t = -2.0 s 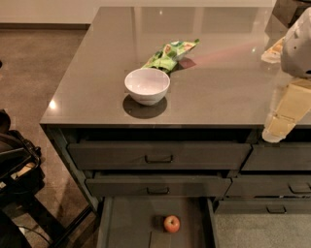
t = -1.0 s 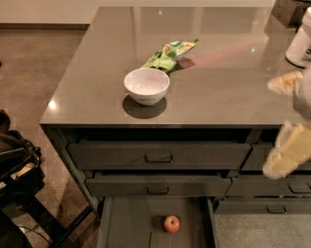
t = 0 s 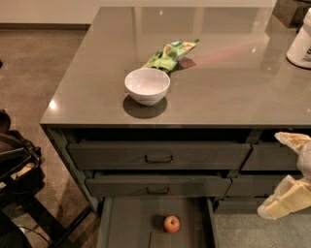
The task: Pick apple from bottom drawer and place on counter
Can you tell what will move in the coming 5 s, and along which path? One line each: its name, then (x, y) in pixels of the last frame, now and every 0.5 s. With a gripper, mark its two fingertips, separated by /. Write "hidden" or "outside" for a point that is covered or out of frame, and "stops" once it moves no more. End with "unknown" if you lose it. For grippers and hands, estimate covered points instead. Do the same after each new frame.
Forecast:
robot gripper: (276, 136)/(261, 213) (275, 136)/(259, 214) (264, 152)/(244, 225) (255, 166)/(230, 233) (258, 162)/(231, 227) (248, 168)/(218, 224) (234, 174)/(205, 219) (228, 183)/(199, 225) (226, 189)/(195, 229) (217, 204)/(184, 238) (207, 216)/(174, 246)

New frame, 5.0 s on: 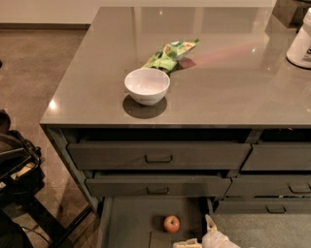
robot gripper: (207, 216)/(174, 246) (204, 217)/(171, 246) (196, 221)/(164, 246) (194, 221)/(162, 246) (190, 216)/(159, 244) (188, 214)/(158, 240) (184, 213)/(155, 240) (182, 211)/(156, 237) (178, 211)/(158, 232) (175, 212)/(160, 228) (174, 212)/(161, 226)

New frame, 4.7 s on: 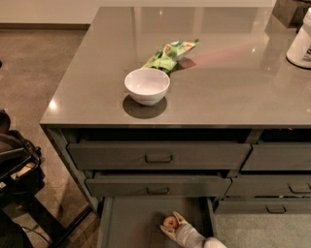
red apple: (171, 224) (171, 224) (171, 225) (176, 226) (188, 231) (200, 233) (202, 230) (200, 224) (195, 206) (191, 189) (190, 183)
robot gripper: (174, 212)/(161, 226) (173, 213)/(161, 226) (173, 213)/(162, 227) (176, 214)/(166, 228) (189, 218)/(178, 234) (200, 219)/(189, 236) (202, 216)/(191, 233) (198, 209)/(189, 228) (190, 189)/(183, 213) (184, 173)/(179, 201) (182, 165)/(176, 196)

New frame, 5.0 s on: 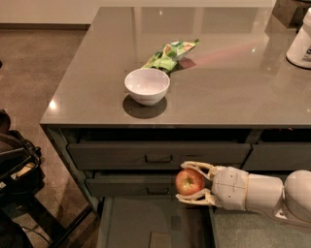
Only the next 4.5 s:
red apple: (190, 183) (196, 156) (203, 117) (204, 106) (205, 98) (205, 92) (205, 85) (205, 85) (211, 85) (217, 85)
robot gripper: (182, 165)/(176, 196) (184, 138)/(182, 173) (187, 98)/(189, 138) (188, 87)/(190, 127) (189, 81)/(191, 118) (191, 76)/(193, 109) (193, 72)/(195, 100) (193, 71)/(195, 100) (197, 59)/(200, 109) (201, 46)/(205, 118)

